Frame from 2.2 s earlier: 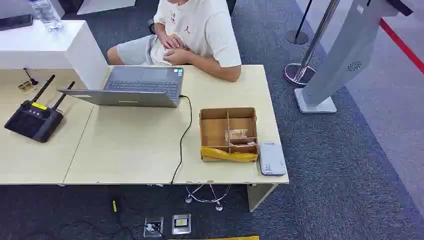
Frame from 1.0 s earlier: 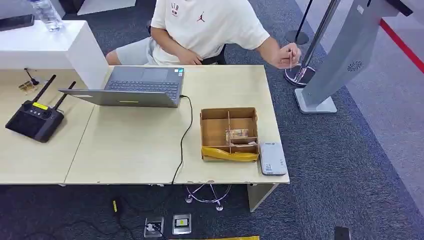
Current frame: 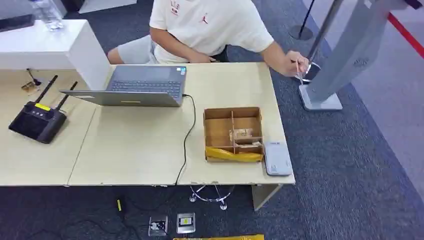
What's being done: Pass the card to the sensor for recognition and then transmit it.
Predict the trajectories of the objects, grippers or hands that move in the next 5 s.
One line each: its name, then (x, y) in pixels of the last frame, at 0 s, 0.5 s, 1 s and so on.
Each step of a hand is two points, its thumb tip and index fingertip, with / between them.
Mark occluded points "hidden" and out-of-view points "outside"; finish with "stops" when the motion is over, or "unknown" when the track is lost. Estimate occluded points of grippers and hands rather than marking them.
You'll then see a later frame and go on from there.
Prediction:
small gold card: (299, 73) (295, 73) (280, 86) (265, 100) (252, 112) (248, 110) (250, 117) (250, 120) (265, 140) hidden hidden
robot hand: outside (368, 127)/(413, 74) (320, 132)/(350, 76) (284, 127)/(303, 76) (258, 120)/(267, 80) (254, 113)/(259, 98) (255, 112)/(254, 107) (255, 113)/(251, 109) (270, 135)/(266, 131) (274, 145)/(270, 142) (274, 152)/(270, 150)
human hand on the right: (295, 63)/(300, 62) (288, 63)/(294, 64) (270, 77)/(276, 79) (255, 91)/(261, 92) (244, 102)/(250, 104) (243, 106)/(249, 109) (220, 72)/(226, 78) (205, 68)/(210, 75) (200, 75)/(204, 80) (200, 78)/(203, 83) (200, 79)/(204, 84)

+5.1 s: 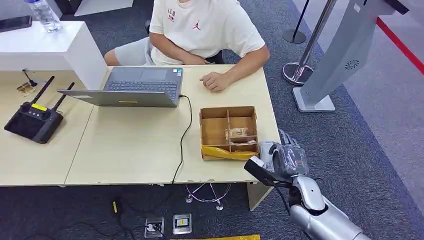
small gold card: hidden hidden (268, 164) hidden (270, 131) (272, 102) (266, 78) (252, 78) (244, 85) (234, 96) (223, 102)
robot hand: (274, 154)/(270, 151) (273, 157)/(270, 153) (273, 158)/(270, 154) (274, 156)/(270, 153) (275, 139)/(271, 136) (278, 96)/(274, 93) (274, 70)/(270, 67) (258, 71)/(254, 68) (242, 89)/(240, 64) (236, 100)/(237, 59) (242, 103)/(251, 62)
human hand on the right: (200, 80)/(204, 84) (200, 80)/(204, 85) (199, 81)/(203, 86) (199, 82)/(203, 86) (200, 81)/(204, 86) (231, 78)/(241, 91) (257, 75)/(260, 87) (250, 76)/(247, 85) (243, 82)/(243, 91) (237, 92)/(240, 99) (231, 98)/(235, 104)

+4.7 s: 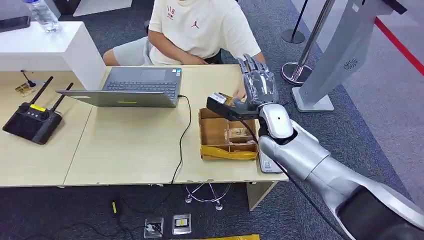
small gold card: (228, 100) (220, 103) (216, 97) (211, 91) (207, 86) stops
robot hand: (235, 101)/(238, 59) (246, 104)/(260, 64) (252, 128)/(262, 87) (258, 152)/(265, 110) (264, 176)/(267, 134) (249, 179)/(255, 138) (244, 172)/(250, 134) (238, 165)/(245, 129) (235, 164)/(240, 129) (236, 164)/(242, 129) (238, 163)/(245, 128)
human hand on the right: (234, 96)/(238, 101) (229, 99)/(233, 105) (221, 93)/(226, 100) (214, 88)/(218, 94) (207, 82)/(211, 89) (207, 84)/(210, 89) stops

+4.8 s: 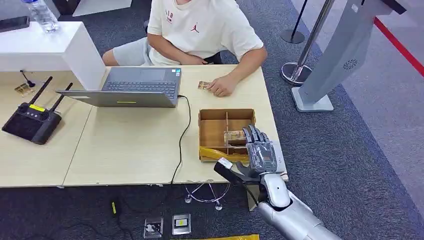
robot hand: (237, 164)/(244, 129) (240, 162)/(248, 128) (240, 162)/(248, 128) (239, 154)/(238, 142) (238, 151)/(233, 147) (238, 149)/(232, 145) (244, 137)/(240, 133) (253, 118)/(251, 113) (258, 89)/(255, 84) (255, 76)/(256, 67) (253, 88)/(260, 60)
human hand on the right: (207, 86)/(210, 90) (206, 86)/(209, 90) (206, 86)/(209, 90) (207, 86)/(210, 91) (207, 86)/(210, 91) (207, 87)/(210, 92) (207, 88)/(211, 93) (229, 82)/(230, 93) (247, 78)/(245, 90) (250, 78)/(246, 86) (256, 80)/(256, 88)

